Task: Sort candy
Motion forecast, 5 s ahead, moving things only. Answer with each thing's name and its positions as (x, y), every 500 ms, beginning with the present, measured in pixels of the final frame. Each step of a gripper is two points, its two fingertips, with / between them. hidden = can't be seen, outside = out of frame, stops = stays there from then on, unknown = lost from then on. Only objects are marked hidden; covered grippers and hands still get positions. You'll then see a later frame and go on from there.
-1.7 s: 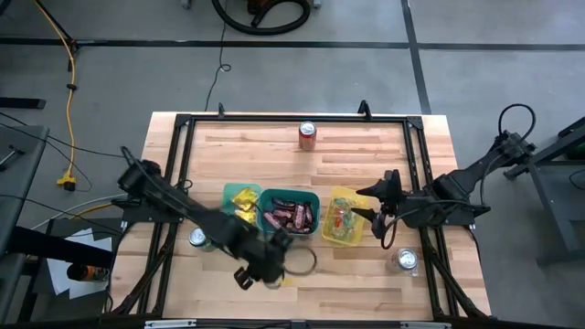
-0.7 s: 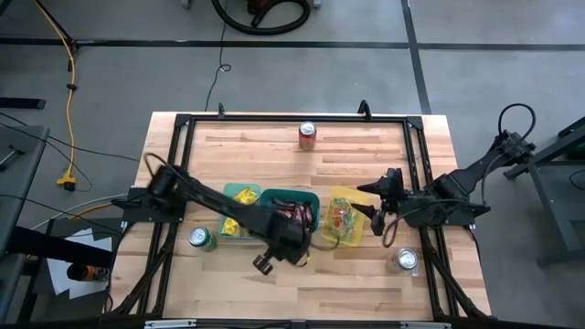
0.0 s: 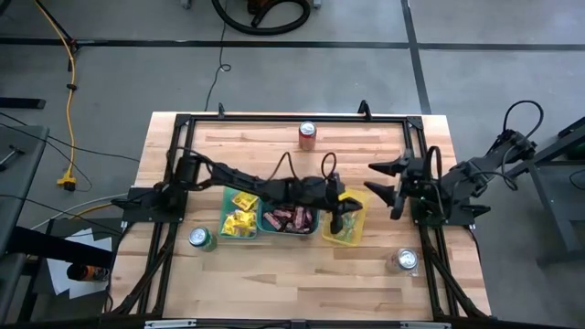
silver soda can: (403, 260) (403, 260) (403, 260) hidden hidden hidden (376, 254) stops
robot's left gripper: (361, 205)/(361, 205) (356, 201)/(357, 215) (316, 168)/(318, 184) (293, 159)/(296, 173) (259, 129)/(262, 146) (241, 120)/(245, 136) (242, 121)/(246, 136) (243, 117)/(248, 130) (235, 109)/(239, 123) (189, 89)/(195, 107) (208, 118)/(210, 135)
robot's right gripper: (364, 183)/(368, 167) (369, 182)/(372, 166) (385, 236)/(384, 225) (426, 249)/(428, 233) (422, 264)/(423, 248) (392, 264)/(394, 248) (412, 262)/(414, 247) (410, 262)/(416, 250) (413, 258)/(415, 255) (405, 253)/(405, 253) (353, 205)/(354, 204)

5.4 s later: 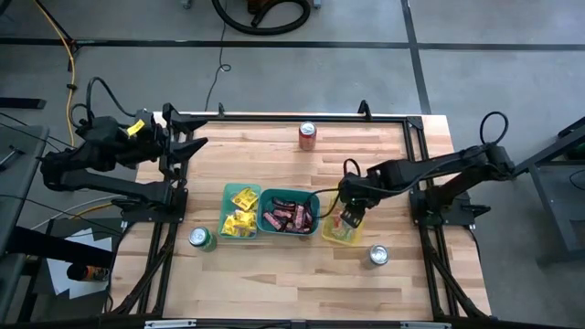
robot's left gripper: (209, 121)/(210, 138) (226, 166)/(225, 169) (216, 169)/(216, 169) (221, 173)/(221, 173) (225, 177)/(225, 177) stops
robot's right gripper: (350, 210)/(356, 201) (343, 203)/(349, 193) (355, 205)/(355, 204) (360, 212)/(360, 212) (362, 190)/(362, 190) (365, 190)/(365, 190) (367, 195)/(367, 195) stops

